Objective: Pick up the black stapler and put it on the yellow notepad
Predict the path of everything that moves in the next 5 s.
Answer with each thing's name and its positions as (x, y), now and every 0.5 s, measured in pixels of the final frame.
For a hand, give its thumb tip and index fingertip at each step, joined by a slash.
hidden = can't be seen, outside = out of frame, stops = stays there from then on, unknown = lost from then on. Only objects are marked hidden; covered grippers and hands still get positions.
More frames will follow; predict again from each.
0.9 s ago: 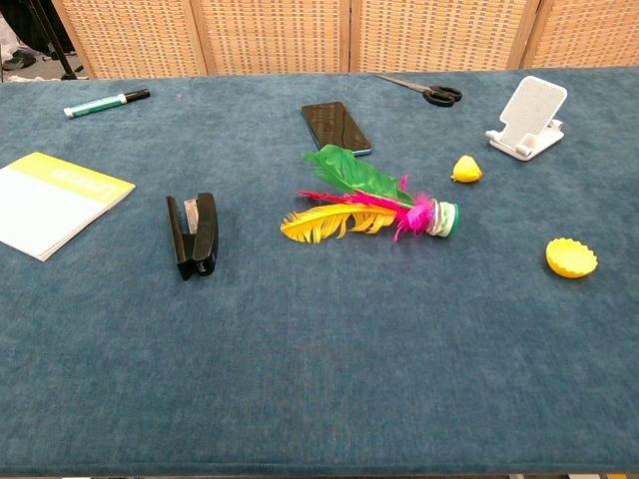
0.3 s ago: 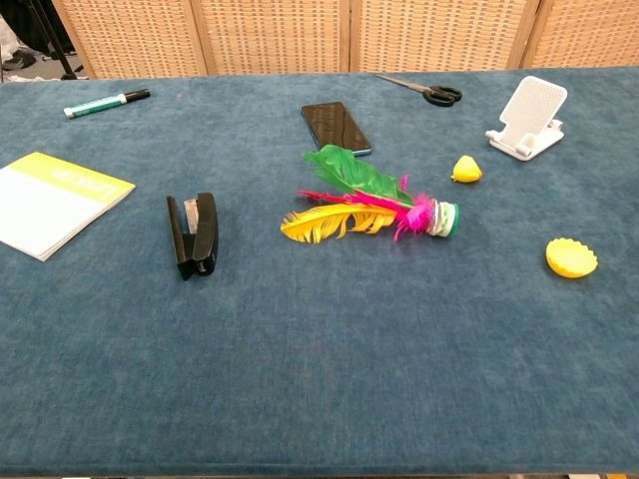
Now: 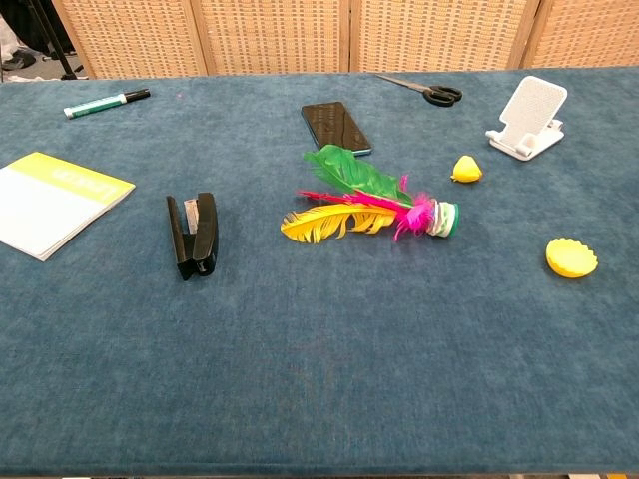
black stapler: (194, 236) (194, 236) (194, 236) (194, 236) (194, 236) (194, 236) (194, 236) (194, 236) (194, 236) (191, 237) (173, 238)
silver five-fingered robot hand: outside outside outside (0, 195)/(60, 92) (16, 220)/(110, 123) (58, 244)/(165, 156) (101, 252)/(200, 172) (136, 257)/(230, 183) (163, 263)/(252, 194) (153, 262)/(219, 222) (150, 249)/(195, 222)

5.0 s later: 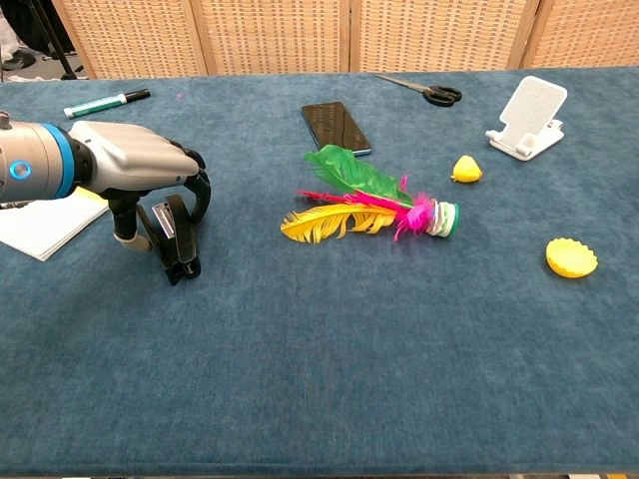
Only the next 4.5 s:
black stapler: (173, 238) (160, 217) (117, 186) (31, 150) (3, 151) (0, 162) (0, 170) (10, 182) (15, 192) (15, 194)
silver five-fingered robot hand: (150, 249)/(195, 222) (137, 227)/(182, 199) (95, 198)/(139, 167) (15, 164)/(51, 129) (0, 164)/(7, 129) (0, 175)/(0, 145) (0, 182)/(0, 151) (0, 190)/(21, 161) (0, 198)/(38, 134) (0, 180)/(39, 95)

